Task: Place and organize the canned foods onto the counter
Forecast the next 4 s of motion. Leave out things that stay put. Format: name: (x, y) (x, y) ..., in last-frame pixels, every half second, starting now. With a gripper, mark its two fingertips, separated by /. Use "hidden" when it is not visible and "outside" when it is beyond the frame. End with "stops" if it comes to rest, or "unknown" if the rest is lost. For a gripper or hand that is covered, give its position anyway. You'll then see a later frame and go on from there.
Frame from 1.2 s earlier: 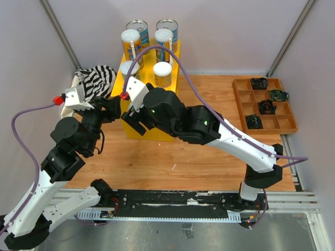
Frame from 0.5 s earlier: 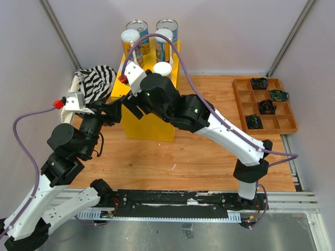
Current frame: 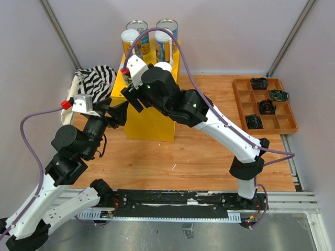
green-labeled can with translucent lid: hidden hidden hidden (144, 88) (144, 88) (143, 86) (144, 82) stops
robot's left gripper: (112, 98)/(128, 100) (115, 98)/(132, 101) (118, 98)/(135, 101) (119, 98)/(136, 101) (123, 96)/(141, 100) (130, 89)/(148, 93) (134, 85)/(152, 88) (133, 83)/(151, 85) (122, 88)/(141, 92)
robot's right gripper: (133, 96)/(148, 82) (133, 92)/(148, 79) (136, 88)/(152, 75) (134, 89)/(152, 75) (133, 84)/(154, 69) (143, 82)/(166, 67) (151, 84)/(174, 69) (158, 86)/(182, 71) (189, 110)/(212, 101)

